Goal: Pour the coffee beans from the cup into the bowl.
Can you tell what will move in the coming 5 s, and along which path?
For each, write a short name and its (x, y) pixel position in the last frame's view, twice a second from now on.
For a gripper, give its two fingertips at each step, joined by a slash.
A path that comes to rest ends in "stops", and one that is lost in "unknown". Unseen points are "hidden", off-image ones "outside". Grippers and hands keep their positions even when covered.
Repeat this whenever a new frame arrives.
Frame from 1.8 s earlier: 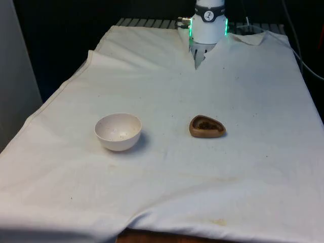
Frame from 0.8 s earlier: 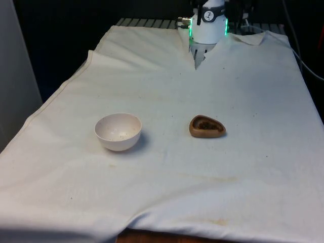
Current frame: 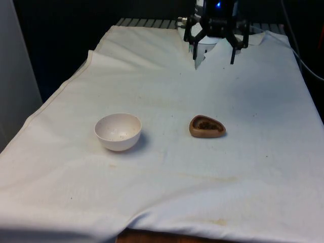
wooden cup: (207, 127) (207, 127) (207, 127) (207, 127) (207, 127) (207, 127) (207, 127) (205, 127) (203, 127) (202, 126) (199, 120)
coffee beans: (208, 126) (208, 126) (208, 126) (208, 126) (208, 126) (208, 126) (208, 126) (206, 126) (204, 126) (203, 125) (200, 119)
black robot gripper: (194, 59)/(232, 64) (195, 80)/(232, 86) (186, 92)/(221, 98) (176, 104)/(211, 110) (172, 115)/(207, 118) (170, 120)/(204, 122) (171, 122)/(204, 123) (177, 125)/(197, 126) (184, 128)/(190, 128) (184, 126)/(190, 126) (180, 121)/(186, 121)

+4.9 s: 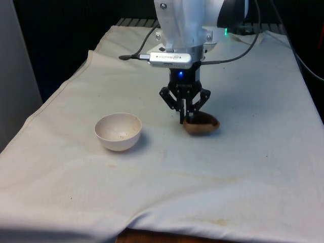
wooden cup: (200, 123) (194, 110) (183, 101) (168, 96) (152, 95) (139, 96) (125, 94) (118, 93) (109, 94) (103, 93) (99, 93)
coffee beans: (201, 121) (195, 109) (184, 100) (169, 95) (153, 94) (140, 95) (127, 93) (119, 92) (111, 93) (105, 92) (100, 92)
black robot gripper: (182, 123)/(188, 123) (174, 111)/(180, 111) (163, 102)/(169, 102) (147, 98)/(154, 98) (131, 96)/(138, 96) (117, 96)/(124, 96) (103, 92)/(111, 93) (96, 91)/(103, 91) (88, 91)/(95, 91) (82, 88)/(90, 89) (78, 86)/(85, 88)

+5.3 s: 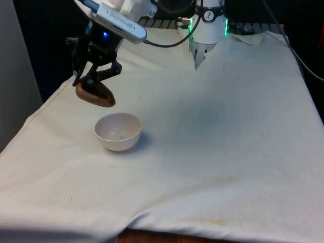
wooden cup: (95, 93) (96, 96) (98, 101) (96, 100) (98, 97) (103, 93) (102, 90) (99, 86) (101, 78) (106, 71) (111, 65)
coffee beans: (97, 92) (98, 95) (100, 101) (98, 99) (101, 97) (106, 94) (106, 91) (104, 88) (109, 95) (120, 137) (120, 137)
black robot gripper: (74, 85)/(82, 88) (76, 86)/(84, 89) (78, 90)/(86, 93) (78, 87)/(84, 91) (82, 82)/(88, 87) (88, 77)/(93, 82) (90, 71)/(95, 77) (88, 66)/(93, 72) (93, 57)/(96, 64) (100, 49)/(102, 56) (107, 43)/(108, 50)

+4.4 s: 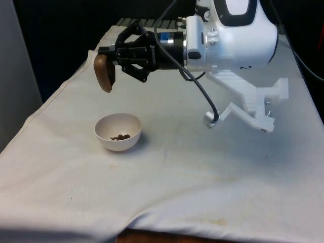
wooden cup: (105, 72) (110, 66) (115, 61) (119, 56) (123, 54) (133, 55) (148, 62) (154, 68) (154, 74) (154, 78) (155, 80)
black robot gripper: (98, 50)/(101, 57) (106, 44)/(107, 51) (113, 38)/(113, 45) (120, 33)/(119, 41) (123, 31)/(123, 38) (133, 32)/(132, 39) (147, 39)/(147, 46) (152, 46)/(152, 53) (150, 52)/(152, 59) (149, 57)/(151, 63) (148, 60)/(150, 66)

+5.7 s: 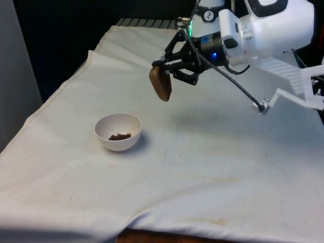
wooden cup: (160, 83) (164, 87) (167, 91) (170, 96) (172, 103) (174, 109) (177, 114) (181, 119) (186, 123) (190, 126) (193, 128)
black robot gripper: (152, 64)/(155, 70) (155, 70)/(158, 75) (157, 75)/(160, 80) (159, 80)/(163, 85) (160, 89)/(165, 93) (161, 95)/(166, 99) (163, 101)/(168, 105) (167, 107)/(172, 110) (171, 111)/(177, 115) (174, 115)/(180, 119) (177, 118)/(183, 121)

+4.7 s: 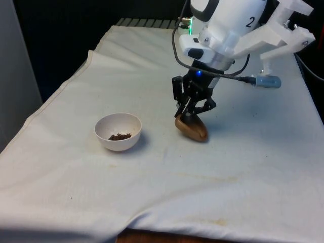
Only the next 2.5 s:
wooden cup: (191, 127) (195, 128) (198, 130) (195, 130) stops
black robot gripper: (175, 117)/(181, 120) (178, 119)/(184, 122) (182, 122)/(188, 125) (177, 116)/(197, 128) (171, 102)/(198, 119) (164, 83)/(191, 101)

